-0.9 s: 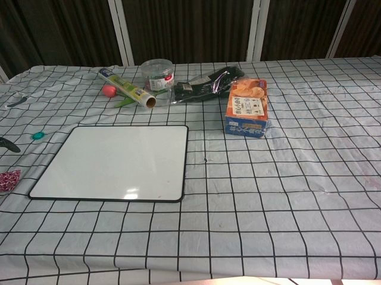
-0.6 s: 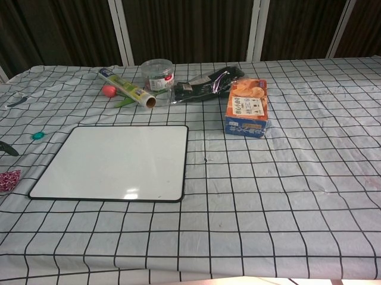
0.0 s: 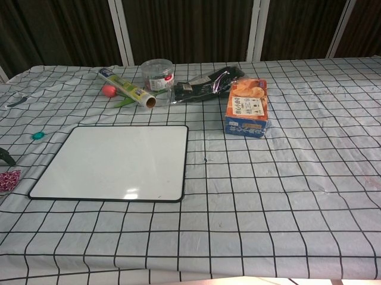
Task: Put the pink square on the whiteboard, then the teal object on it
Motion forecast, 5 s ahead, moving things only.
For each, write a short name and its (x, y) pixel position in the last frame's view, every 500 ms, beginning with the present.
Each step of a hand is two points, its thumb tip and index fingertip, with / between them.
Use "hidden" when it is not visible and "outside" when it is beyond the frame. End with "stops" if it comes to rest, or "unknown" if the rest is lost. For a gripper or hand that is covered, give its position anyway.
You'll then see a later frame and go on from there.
pink patterned square: (6, 181) (6, 182) (2, 179) (4, 154) (68, 141) (94, 150) (97, 153) stops
left robot hand: (0, 185)/(14, 164) (0, 190)/(14, 171) (0, 189)/(4, 172) (0, 166)/(5, 148) (66, 151)/(76, 132) (93, 158)/(107, 131) (68, 138)/(78, 119) (22, 136)/(28, 123) (31, 141)/(36, 129) (37, 142)/(41, 132) (39, 142)/(42, 134)

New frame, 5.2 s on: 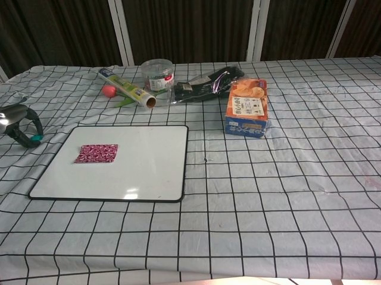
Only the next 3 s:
teal round magnet: (37, 138) (27, 137) (53, 124) (85, 125) (96, 139) (97, 150) (98, 154)
left robot hand: (39, 142)/(41, 135) (30, 141)/(32, 134) (55, 129)/(58, 120) (88, 130)/(91, 121) (98, 144)/(101, 135) (97, 153)/(105, 137) (68, 145)/(83, 108)

